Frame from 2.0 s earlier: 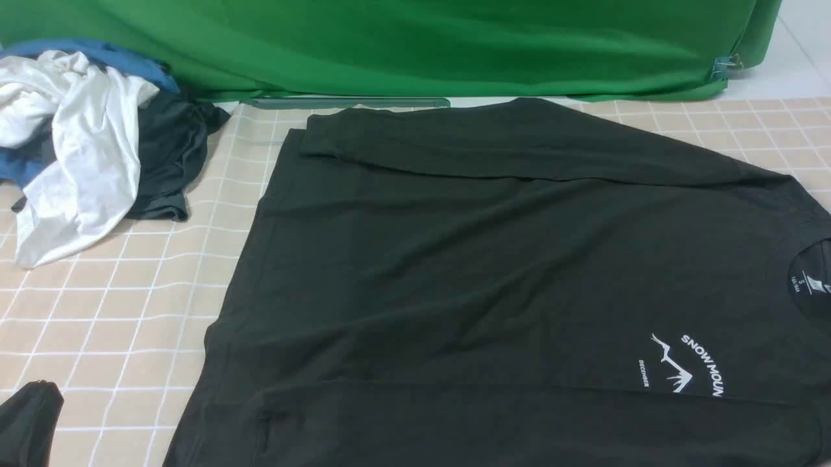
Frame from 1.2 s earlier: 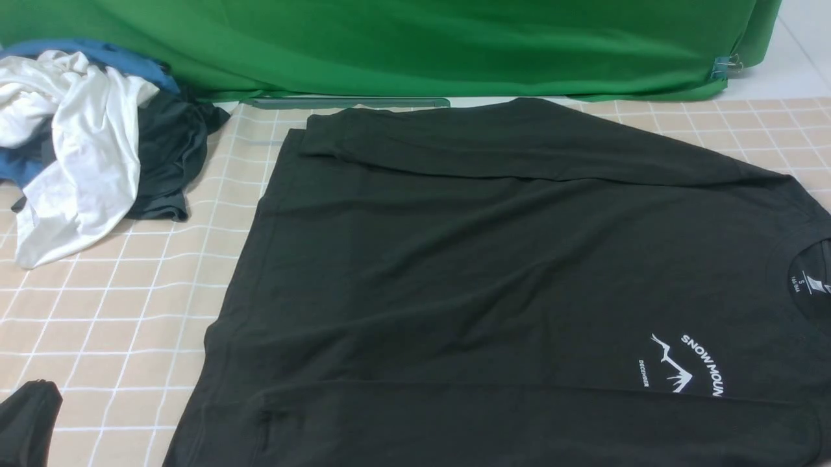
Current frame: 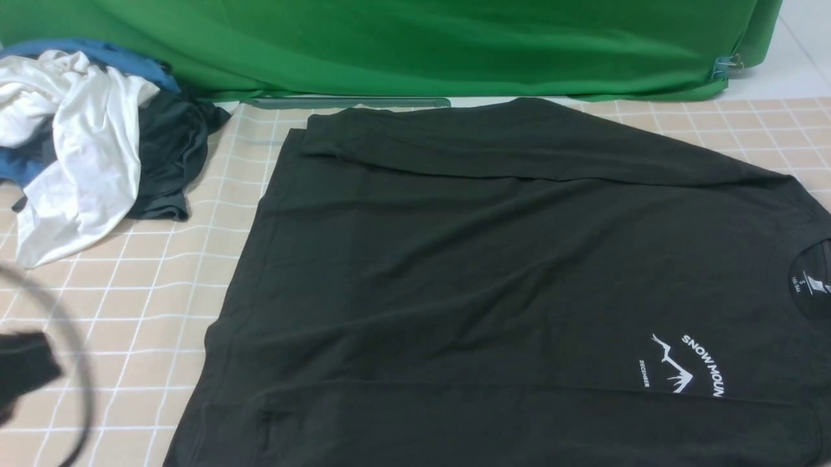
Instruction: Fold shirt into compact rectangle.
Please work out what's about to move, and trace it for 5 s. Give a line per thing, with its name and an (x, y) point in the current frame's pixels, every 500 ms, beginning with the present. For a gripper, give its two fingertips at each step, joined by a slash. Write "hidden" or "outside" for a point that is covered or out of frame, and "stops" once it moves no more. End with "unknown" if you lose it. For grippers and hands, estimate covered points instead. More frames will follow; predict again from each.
robot's left gripper: (31, 348)/(35, 347) (174, 409)/(176, 409) (187, 414)/(208, 419) (199, 416)/(238, 431) (217, 418)/(245, 430) (232, 330)/(236, 331) (231, 201)/(235, 202) (255, 207)/(258, 209) (239, 203)/(257, 209) (240, 419)/(242, 419) (240, 452)/(242, 453)
robot's right gripper: outside outside outside outside outside outside outside outside (770, 380)/(789, 377) (614, 459)/(671, 426) outside

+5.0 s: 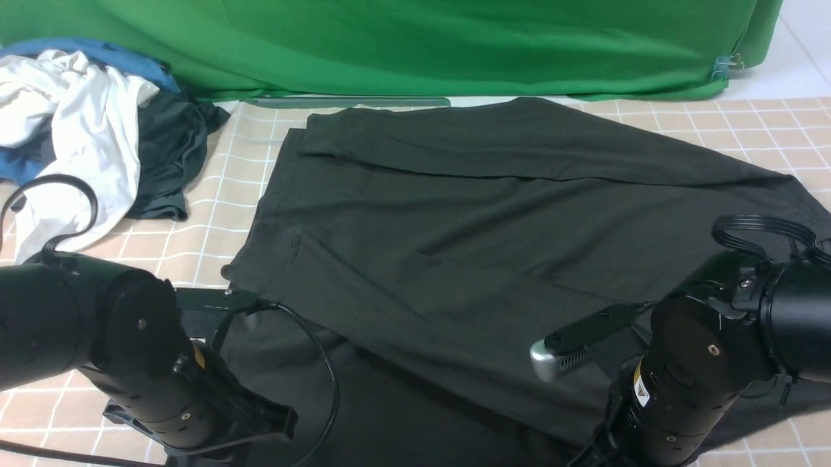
dark long-sleeved shirt: (512, 294) (520, 301) (525, 304) (525, 304) (525, 304) (525, 304) (524, 305) (523, 312) (522, 318) stops
robot's left gripper: (240, 452)/(242, 453) (238, 461)/(240, 461) (254, 309)/(257, 309) (273, 131)/(281, 130) (295, 155)/(324, 157) (311, 159)/(335, 161) (316, 151)/(320, 151) (288, 141)/(293, 142) (266, 278)/(271, 278) (242, 327)/(253, 328) (226, 374)/(242, 376)
robot's right gripper: outside outside outside (693, 453)/(697, 450) (682, 440)/(686, 438) (679, 437)/(683, 434) (678, 436)/(682, 433) (726, 376)/(736, 371) (733, 349)/(748, 342) (719, 329)/(736, 322) (829, 350)/outside

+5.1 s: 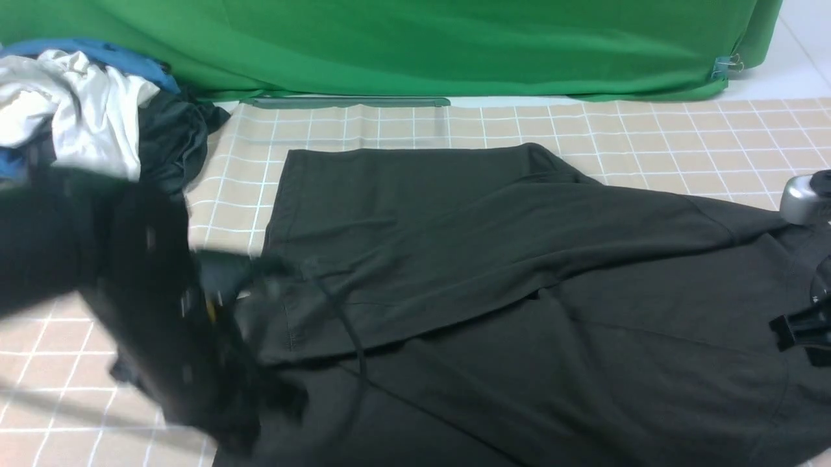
dark long-sleeved shirt: (522, 322) (522, 322) (522, 322) (521, 322) (519, 324) (518, 325) (517, 326) (516, 314) (515, 281) (517, 246) (517, 244)
robot's left gripper: (239, 421)/(245, 422) outside outside outside outside outside outside (169, 465)/(174, 465) (186, 294)/(190, 294) (229, 166)/(232, 166) (259, 164)/(262, 164)
robot's right gripper: (821, 351)/(827, 350) (787, 330)/(793, 330) (785, 331)/(792, 330) (799, 439)/(824, 434) outside outside outside outside (752, 358)/(758, 357) (705, 213)/(710, 213) (638, 180)/(673, 177)

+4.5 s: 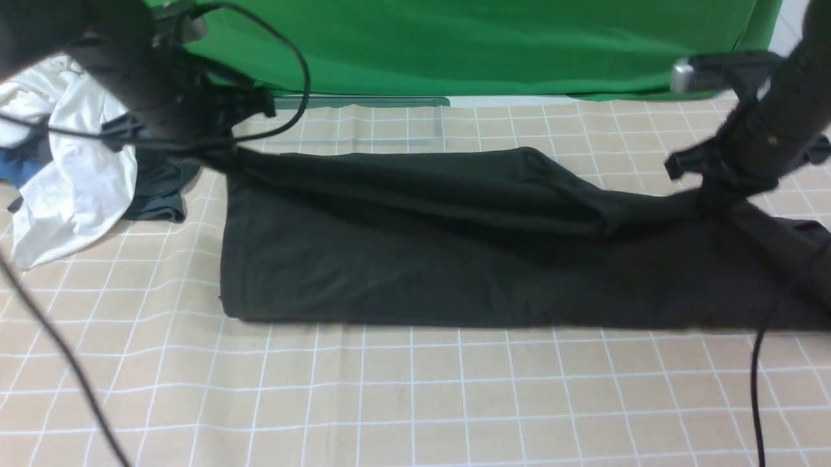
dark long-sleeved shirt: (517, 246) (517, 244) (517, 241) (519, 236) (521, 230) (521, 226) stops
robot's left gripper: (229, 166)/(232, 166) (259, 164)/(262, 164) (257, 168)/(261, 167) (254, 154)/(257, 153) (258, 141)/(262, 140) (249, 112)/(270, 108) (361, 184)/(362, 184) (358, 144)/(360, 144) (305, 86)/(306, 86) (293, 263)/(295, 263) (293, 265)/(295, 265)
robot's right gripper: (705, 213)/(710, 213) (638, 180)/(673, 177) (555, 210)/(588, 207) (570, 166)/(574, 165) (565, 137)/(569, 137) (561, 118)/(583, 115) (506, 174)/(508, 174) (500, 172)/(503, 171) (508, 152)/(511, 151) (579, 121)/(585, 119) (814, 211)/(821, 212)

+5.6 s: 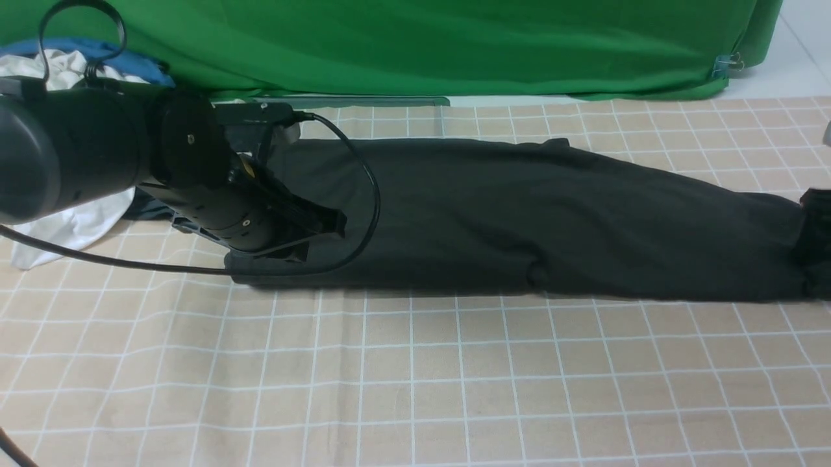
dark long-sleeved shirt: (517, 222) (544, 225) (560, 225) (525, 217) (470, 213) (454, 216) (453, 218) (453, 218) (453, 218) (453, 218) (448, 213)
robot's left gripper: (299, 252)/(301, 252) (298, 256)/(300, 256) (289, 268)/(291, 269) (213, 225)/(215, 226) (119, 210)/(121, 210) (142, 207)/(144, 207) (192, 202)/(194, 201) (264, 150)/(265, 150) (274, 168)/(308, 166) (308, 183)/(343, 185) (318, 189)/(320, 190)
robot's right gripper: (799, 258)/outside (810, 262)/(819, 263) outside (677, 90)/(686, 90) (401, 132)/(409, 131) (335, 164)/(362, 164) (465, 87)/(473, 85) (568, 119)/(593, 111) (520, 161)/(544, 144) (523, 191)/(542, 171) (523, 149)/(525, 147)

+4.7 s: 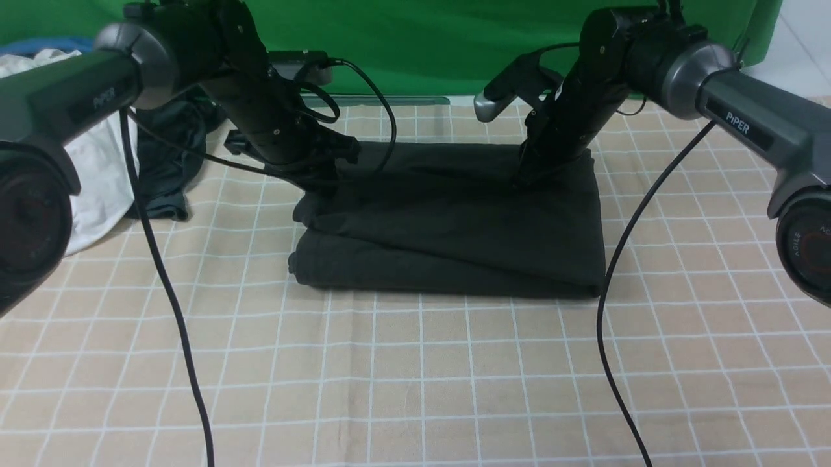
dark long-sleeved shirt: (453, 218) (444, 210) (442, 209) (440, 209) (439, 210) (445, 214) (462, 223) (478, 232) (484, 234) stops
robot's left gripper: (322, 187)/(332, 189) (310, 183)/(312, 183) (296, 180)/(298, 180) (270, 158)/(292, 162) (330, 273)/(331, 273) (297, 231)/(299, 232) (257, 172)/(259, 173) (193, 146)/(196, 146) (181, 182)/(184, 183) (83, 274)/(86, 275) (66, 349)/(69, 350)
robot's right gripper: (525, 184)/(530, 179) (520, 130)/(522, 128) (505, 126)/(512, 121) (554, 91)/(564, 83) (615, 148)/(618, 147) (586, 206)/(617, 204) (561, 249)/(591, 247) (595, 253)/(604, 252) (624, 268)/(654, 262) outside outside

